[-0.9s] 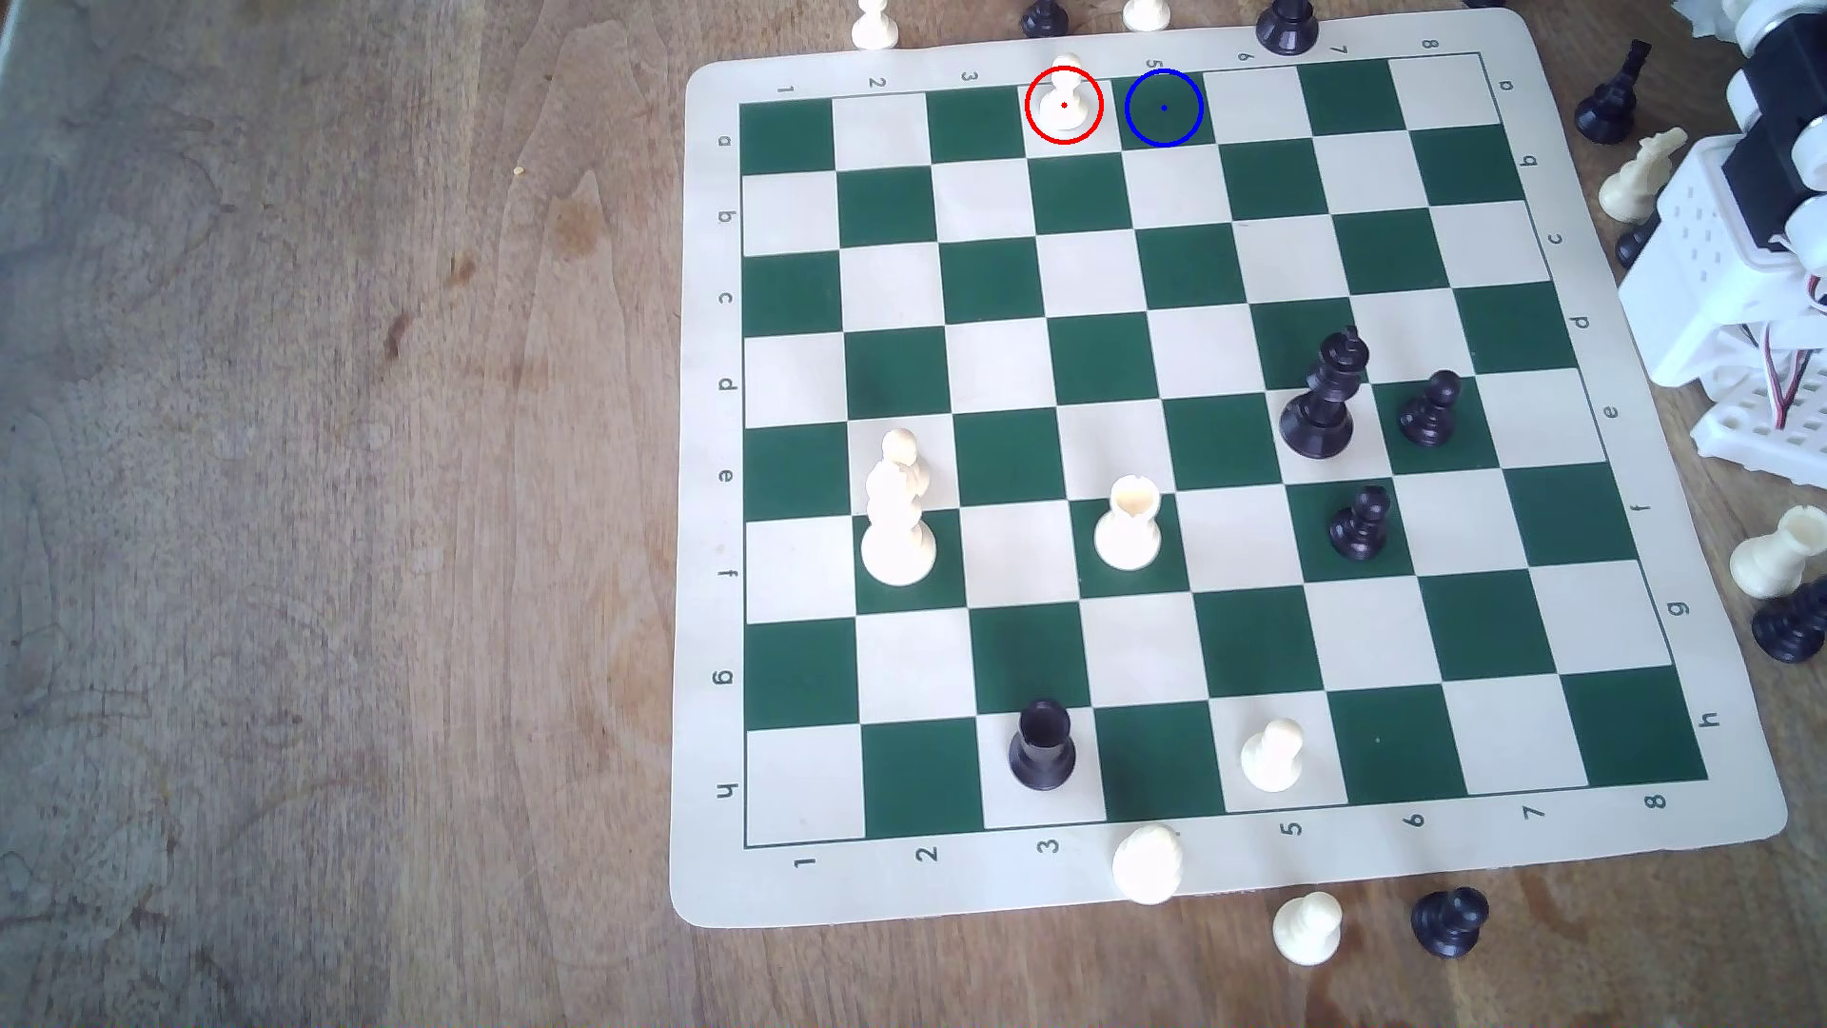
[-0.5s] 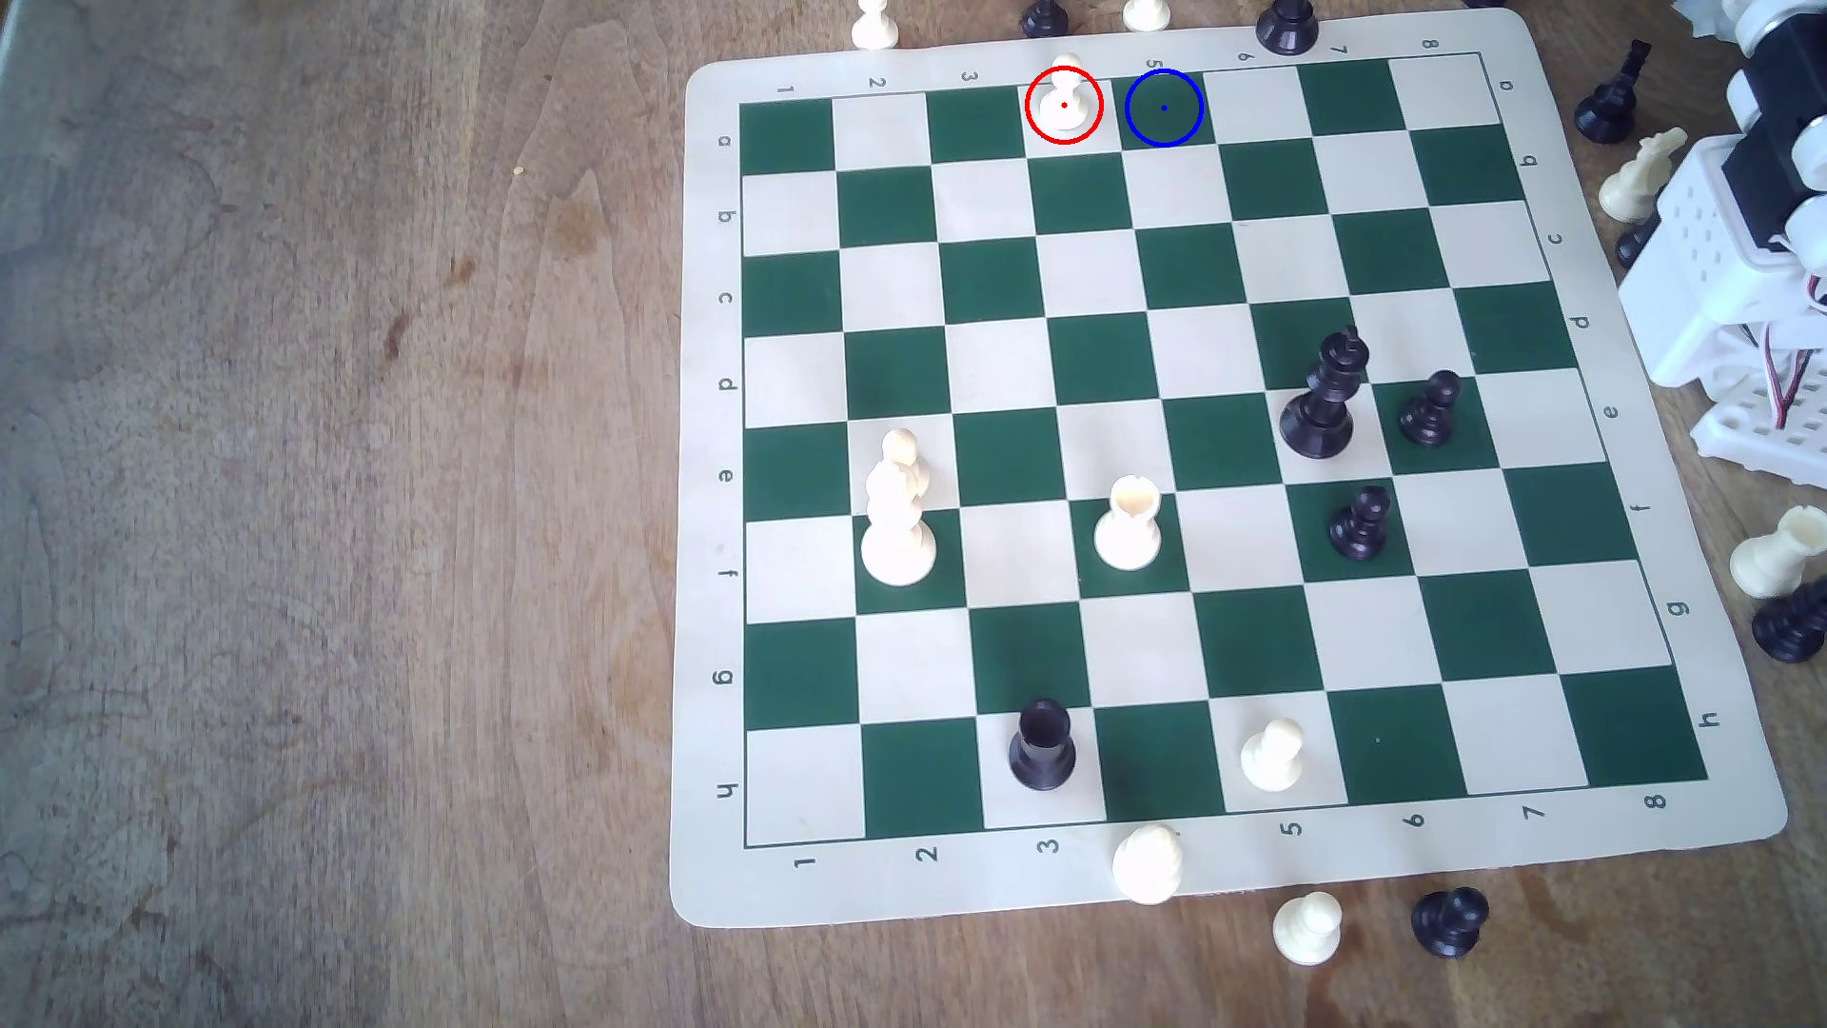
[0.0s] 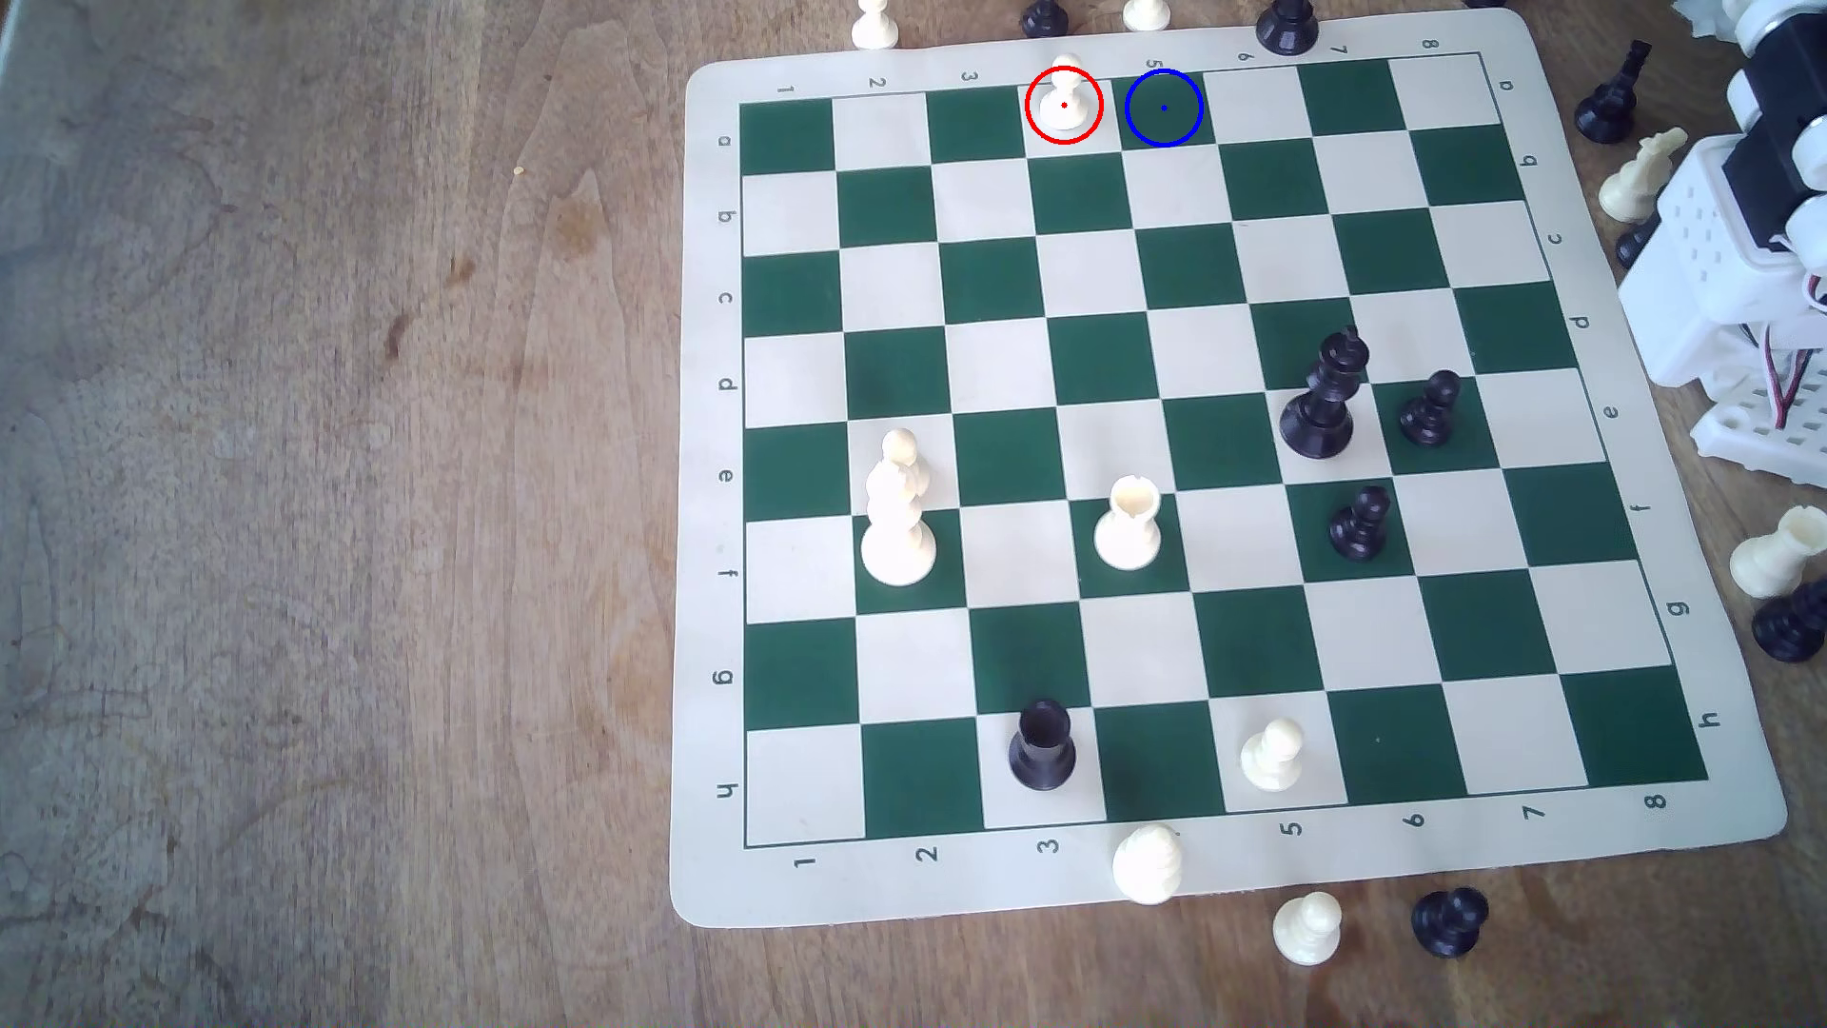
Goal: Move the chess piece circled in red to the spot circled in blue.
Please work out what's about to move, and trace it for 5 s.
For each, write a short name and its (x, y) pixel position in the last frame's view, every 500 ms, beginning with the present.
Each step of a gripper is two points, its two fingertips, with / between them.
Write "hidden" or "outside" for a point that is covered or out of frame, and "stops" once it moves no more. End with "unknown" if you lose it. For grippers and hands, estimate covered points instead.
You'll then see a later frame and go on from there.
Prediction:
white gripper with red tips: outside outside outside (1148, 31)/(1142, 14) (1073, 41)/(1068, 25) (1034, 38)/(1034, 22) (1019, 59)/(1043, 35) (1030, 95)/(1062, 65) (1039, 121)/(1076, 85) stops

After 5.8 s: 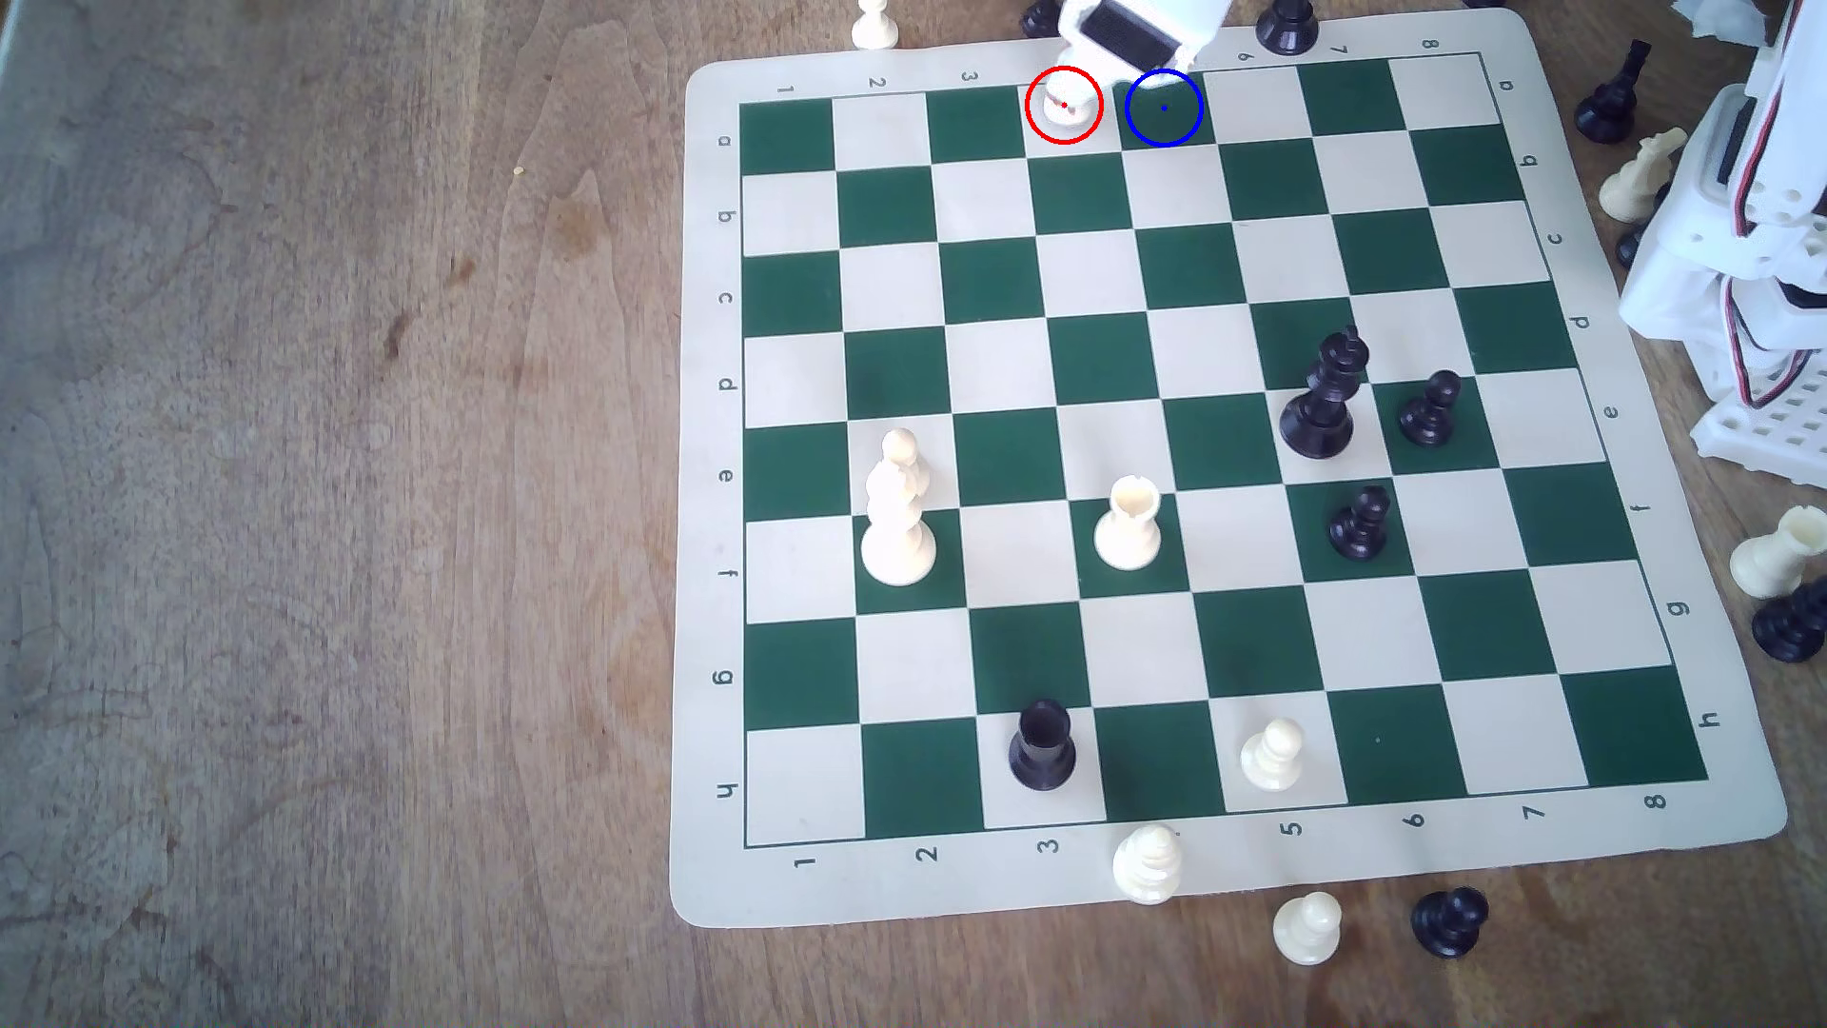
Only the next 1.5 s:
white pawn: (1070, 97) (1099, 20) (1165, 41) (1165, 77)
white gripper with red tips: (1056, 109)/(1076, 89) (1085, 29)/(1105, 11) (1153, 52)/(1173, 32) (1153, 89)/(1173, 69)

